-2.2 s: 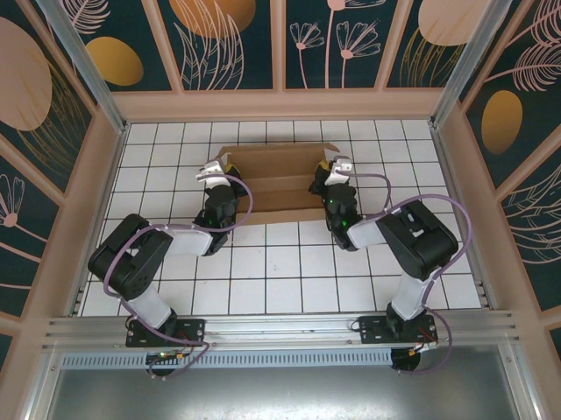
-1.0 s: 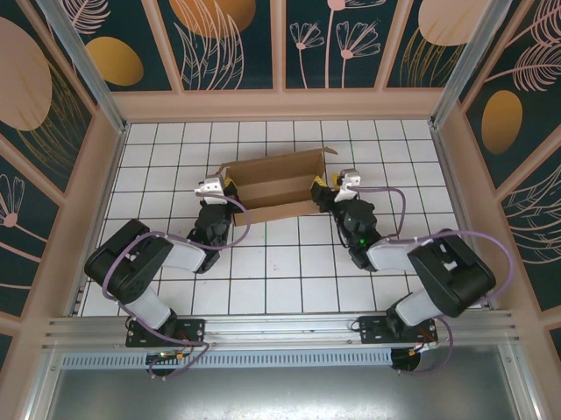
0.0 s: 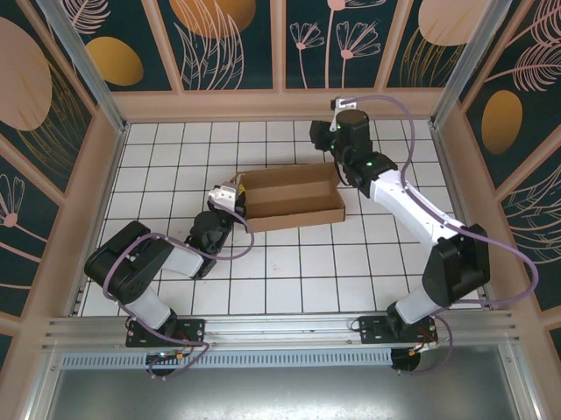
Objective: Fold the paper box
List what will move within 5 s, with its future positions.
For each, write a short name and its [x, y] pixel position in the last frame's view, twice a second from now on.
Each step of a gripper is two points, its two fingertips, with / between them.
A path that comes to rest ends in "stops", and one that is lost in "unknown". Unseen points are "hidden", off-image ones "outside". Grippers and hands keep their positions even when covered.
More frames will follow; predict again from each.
brown cardboard box: [290, 198] [290, 207] [291, 215] [288, 220] [289, 220] [289, 220] [290, 217] [291, 215] stops
robot's left gripper: [241, 186]/[241, 186] [241, 193]/[250, 197] [234, 201]/[246, 207] [212, 204]/[223, 208] [213, 158]/[219, 156] [237, 203]/[248, 198] [239, 213]/[250, 208] [244, 205]/[249, 203] [241, 200]/[254, 197] [243, 200]/[255, 199] [246, 199]/[257, 199]
robot's right gripper: [316, 123]/[326, 124] [318, 174]/[327, 174] [329, 163]/[341, 165] [330, 169]/[342, 170] [328, 193]/[340, 193] [334, 179]/[345, 180] [333, 206]/[348, 210] [333, 215]/[345, 218] [335, 206]/[351, 208] [298, 223]/[308, 206] [289, 236]/[291, 217]

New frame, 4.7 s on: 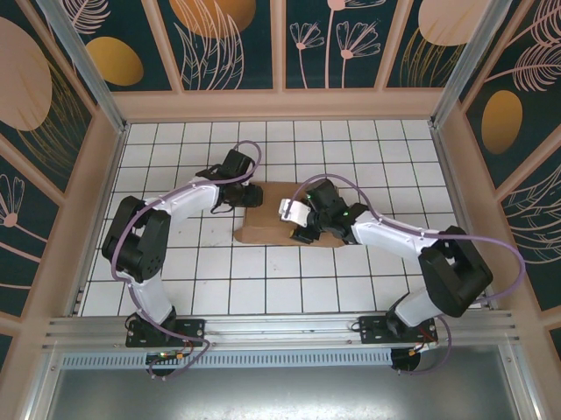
brown cardboard box: [291, 214] [291, 209] [291, 208] [292, 208] [294, 210] [295, 211] [293, 210] [291, 210] [289, 211] [288, 206] [288, 200]
robot's left gripper: [245, 199]/[257, 199] [247, 198]/[257, 198] [244, 197]/[257, 197] [233, 204]/[250, 203] [248, 200]/[255, 199] [251, 201]/[252, 201] [250, 201]/[251, 200] [224, 183]/[237, 181] [254, 205]/[266, 220] [260, 201]/[267, 223] [267, 195]/[270, 217]
robot's right gripper: [293, 232]/[298, 212] [290, 231]/[291, 216] [289, 230]/[292, 216] [318, 175]/[331, 168] [331, 197]/[346, 203] [334, 205]/[345, 216] [330, 206]/[335, 217] [331, 205]/[334, 215] [325, 208]/[327, 220] [324, 207]/[324, 219] [325, 204]/[323, 217]

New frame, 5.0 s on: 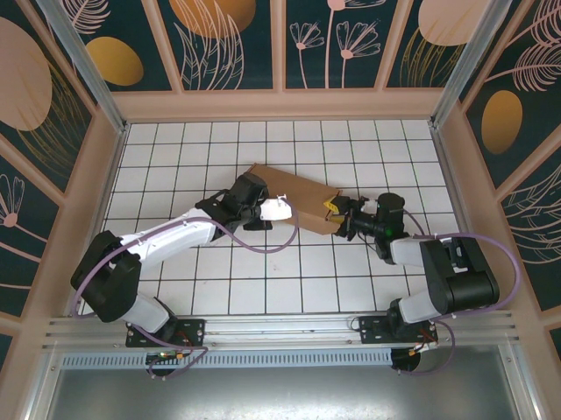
brown cardboard box: [288, 200] [288, 201] [287, 201] [287, 202] [287, 205] [286, 205] [287, 208] [290, 211] [293, 214] [294, 208] [295, 207]
robot's left gripper: [267, 195]/[270, 217] [267, 194]/[267, 218] [269, 189]/[269, 211] [271, 184]/[270, 208] [272, 191]/[269, 205] [265, 196]/[263, 210] [267, 208]/[268, 222] [274, 216]/[274, 229] [282, 209]/[284, 229] [284, 203]/[287, 227] [283, 202]/[285, 215]
robot's right gripper: [325, 204]/[323, 217] [323, 207]/[322, 220] [325, 209]/[322, 222] [325, 209]/[321, 222] [325, 213]/[322, 227] [331, 204]/[325, 233] [354, 169]/[366, 194] [345, 184]/[358, 192] [340, 196]/[351, 201] [337, 196]/[347, 202] [346, 180]/[360, 187]

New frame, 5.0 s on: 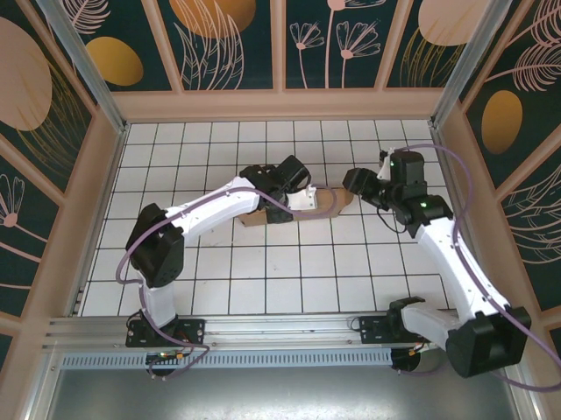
brown cardboard box: [295, 207] [287, 224] stops
robot's left gripper: [283, 203]/[285, 215] [279, 222]/[280, 234] [280, 209]/[283, 239] [284, 199]/[288, 230] [284, 196]/[288, 228] [282, 175]/[296, 208] [273, 169]/[282, 172] [274, 187]/[274, 187] [273, 201]/[273, 201] stops
robot's right gripper: [346, 179]/[360, 187] [338, 187]/[350, 192] [336, 197]/[347, 202] [336, 197]/[348, 201] [339, 193]/[350, 197] [345, 187]/[356, 191] [351, 185]/[355, 186] [340, 188]/[343, 189] [341, 188]/[346, 190] [339, 205]/[347, 207] [340, 199]/[351, 202]

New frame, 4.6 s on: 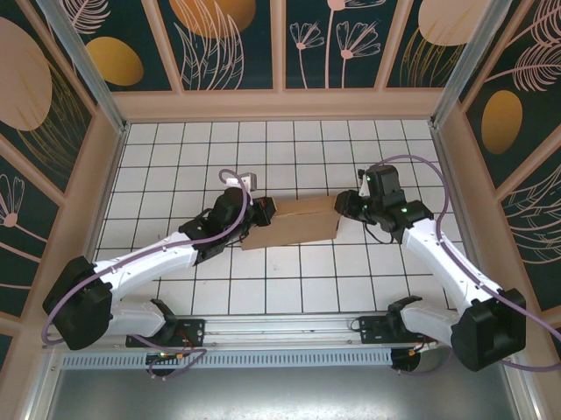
robot's left gripper: [273, 202]/[273, 202] [275, 202]/[275, 202] [275, 204]/[275, 204] [275, 205]/[275, 205] [263, 203]/[274, 201] [232, 221]/[245, 211] [227, 223]/[241, 211] [231, 216]/[245, 206] [237, 216]/[251, 206] [234, 216]/[249, 207] [228, 202]/[246, 194]
robot's right gripper: [337, 203]/[345, 206] [345, 191]/[356, 194] [306, 198]/[308, 198] [302, 204]/[303, 204] [303, 205]/[303, 205] [304, 206]/[305, 206] [306, 208]/[306, 208] [305, 208]/[306, 208] [304, 209]/[304, 209] [306, 207]/[308, 207] [326, 190]/[332, 190]

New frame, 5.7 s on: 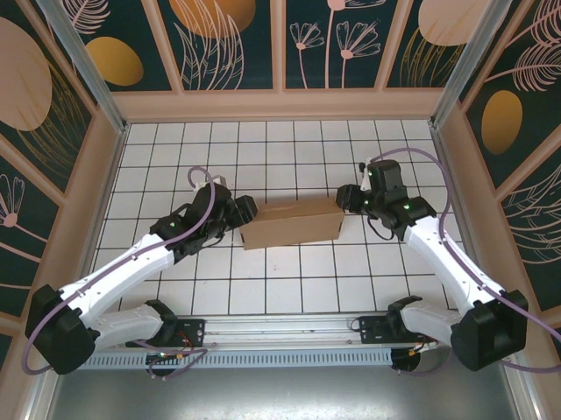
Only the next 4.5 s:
brown cardboard box: [291, 223] [292, 223] [287, 216] [286, 193] [285, 173] [283, 166] stops
robot's left gripper: [231, 213]/[251, 205] [235, 218]/[253, 209] [235, 210]/[246, 203] [233, 177]/[244, 169] [235, 162]/[244, 155] [235, 152]/[245, 146] [237, 155]/[247, 147] [236, 156]/[250, 145] [234, 153]/[252, 140] [235, 155]/[254, 141]
robot's right gripper: [340, 195]/[352, 197] [335, 202]/[346, 205] [327, 200]/[335, 204] [327, 170]/[335, 175] [323, 157]/[332, 162] [322, 149]/[330, 153] [323, 151]/[331, 155] [320, 150]/[331, 154] stops

